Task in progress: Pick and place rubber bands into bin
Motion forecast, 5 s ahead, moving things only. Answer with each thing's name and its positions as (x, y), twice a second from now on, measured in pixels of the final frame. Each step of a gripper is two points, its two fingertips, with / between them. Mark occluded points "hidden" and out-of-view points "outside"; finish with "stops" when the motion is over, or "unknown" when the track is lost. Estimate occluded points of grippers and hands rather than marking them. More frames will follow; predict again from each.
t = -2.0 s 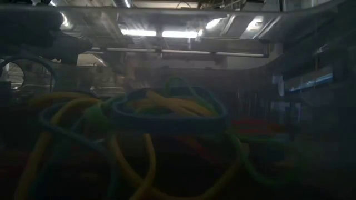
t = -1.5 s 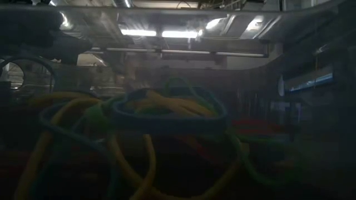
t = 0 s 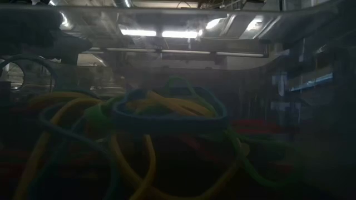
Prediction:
red rubber band bundle: hidden hidden (106, 64) (127, 72) (147, 81) stops
robot's right gripper: outside outside outside (113, 93)/(117, 96) (95, 81)/(126, 100) outside/(167, 3) (257, 49)/(259, 50) (291, 80)/(292, 81) (331, 112)/(332, 113) (323, 134)/(325, 135) (324, 146)/(327, 146)

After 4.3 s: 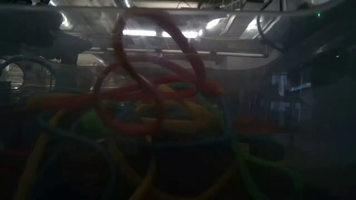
red rubber band bundle: hidden hidden hidden hidden hidden (207, 3) (181, 18) (196, 67) (209, 101) stops
robot's right gripper: (322, 129)/(324, 130) (327, 145)/(329, 145) (322, 146)/(323, 145) (303, 123)/(303, 123) (257, 44)/(257, 44) outside outside (149, 102)/(149, 102) (147, 26)/(154, 41) (158, 54)/(158, 55) (184, 84)/(184, 84)

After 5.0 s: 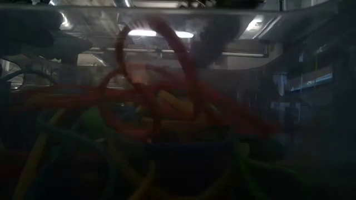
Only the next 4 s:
robot's right gripper: (180, 82)/(180, 82) (232, 59)/(232, 59) (271, 41)/(271, 41) (290, 29)/(290, 29) (290, 47)/(289, 48) stops

